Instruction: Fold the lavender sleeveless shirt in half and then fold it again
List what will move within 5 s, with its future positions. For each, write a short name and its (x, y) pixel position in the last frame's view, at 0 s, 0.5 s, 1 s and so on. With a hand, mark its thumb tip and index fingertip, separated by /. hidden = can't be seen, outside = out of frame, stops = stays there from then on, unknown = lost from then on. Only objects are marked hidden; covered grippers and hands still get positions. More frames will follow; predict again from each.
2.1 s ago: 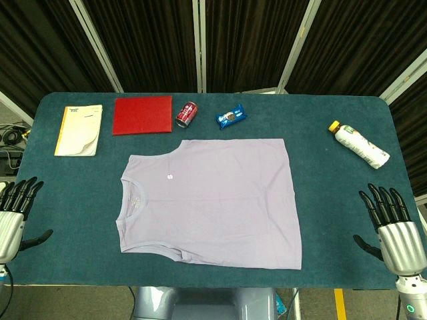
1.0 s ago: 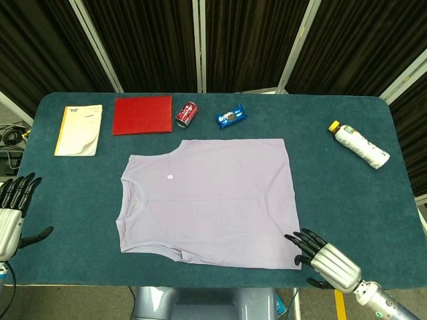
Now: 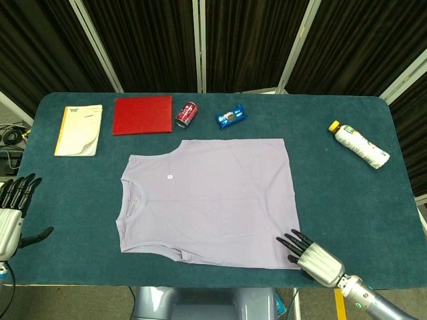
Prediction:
left robot hand: (53, 228)/(41, 179) (53, 228)/(41, 179) (54, 229)/(43, 179) (70, 235)/(64, 190) (111, 248)/(118, 228) (113, 251)/(118, 237) (113, 254)/(118, 241) (119, 251)/(124, 239) (123, 251)/(127, 239) (124, 245)/(128, 239) (122, 242)/(126, 238)
right robot hand: (302, 272)/(292, 261) (298, 268)/(288, 259) (295, 265)/(289, 260) (293, 264)/(289, 261) (290, 263)/(287, 260) stops

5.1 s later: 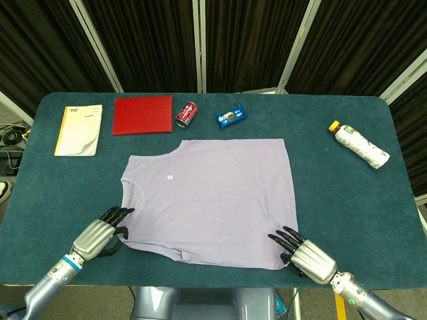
lavender sleeveless shirt: (213, 205) (207, 211) (203, 227) (202, 237) (199, 222) (200, 212) (201, 209) (201, 205) (200, 201) stops
left robot hand: (121, 241)/(125, 238) (112, 254)/(117, 251) (103, 266)/(108, 263) (100, 274)/(105, 271) (113, 241)/(118, 235) (117, 211)/(121, 205) (119, 198)/(122, 192) (118, 189)/(121, 184) (118, 186)/(121, 180) (119, 184)/(123, 179) (121, 183)/(125, 179)
right robot hand: (288, 264)/(286, 263) (286, 273)/(282, 270) (292, 289)/(288, 287) (292, 298)/(288, 295) (284, 258)/(280, 255) (274, 212)/(270, 208) (267, 193)/(264, 189) (264, 177)/(261, 173) (267, 166)/(265, 162) (270, 161)/(269, 157) (272, 159)/(271, 156)

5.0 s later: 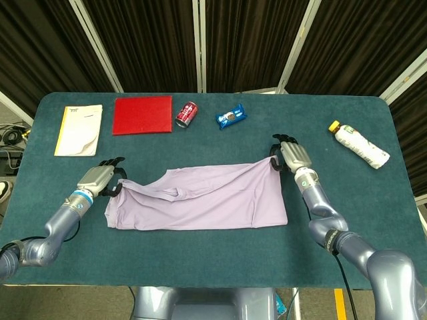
left robot hand: (121, 183)/(125, 179) (115, 185)/(120, 169) (109, 188)/(115, 157) (98, 197)/(106, 165) (120, 196)/(131, 170) (150, 193)/(160, 180) (167, 196)/(175, 185) (173, 196)/(179, 186) (178, 195)/(182, 188) (177, 189)/(180, 186) (170, 179)/(172, 176)
right robot hand: (272, 159)/(271, 156) (272, 167)/(271, 147) (272, 177)/(271, 135) (310, 205)/(306, 159) (333, 227)/(335, 179) (339, 231)/(344, 184) stops

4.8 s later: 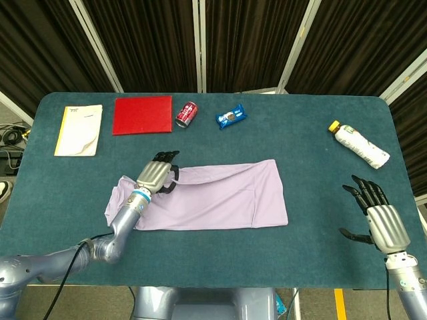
lavender sleeveless shirt: (200, 199) (199, 199) (199, 199) (199, 199) (199, 199) (199, 199) (200, 199) (200, 199) (201, 199) (200, 199) (184, 198)
left robot hand: (175, 183)/(177, 180) (168, 177)/(169, 164) (159, 182)/(162, 148) (133, 195)/(141, 158) (107, 210)/(122, 182) (98, 210)/(117, 186) (107, 211)/(124, 192) (111, 208)/(125, 194) (114, 203)/(123, 197) (115, 199)/(122, 196) (90, 196)/(97, 192)

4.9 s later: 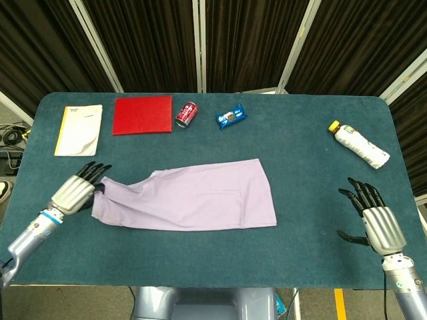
lavender sleeveless shirt: (189, 198) (150, 198) (134, 198) (146, 197) (157, 198) (162, 198) stops
left robot hand: (96, 196)/(103, 193) (50, 199)/(58, 191) (39, 196)/(48, 184) (77, 187)/(86, 176) (129, 184)/(138, 177) (164, 187)/(173, 179) (176, 194)/(196, 173) (183, 201)/(208, 171) (175, 213)/(197, 179) (159, 217)/(177, 181) (176, 208)/(193, 173)
right robot hand: (337, 231)/(339, 190) (337, 231)/(338, 190) (338, 231)/(338, 190) (340, 230)/(340, 188) (342, 229)/(343, 187) (343, 229)/(344, 187) (344, 228)/(345, 186) (343, 229)/(345, 186) (341, 231)/(342, 187) (342, 231)/(343, 188) (346, 229)/(349, 186)

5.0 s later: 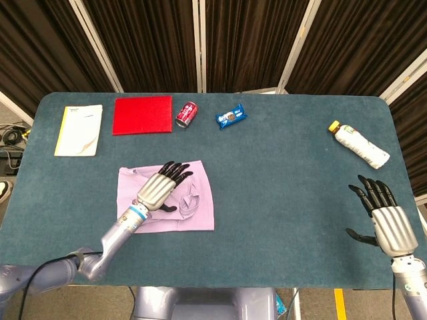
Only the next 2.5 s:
left robot hand: (176, 208)/(193, 173) (189, 211)/(206, 177) (196, 214)/(213, 180) (189, 212)/(203, 175) (149, 205)/(151, 161) (125, 201)/(120, 152)

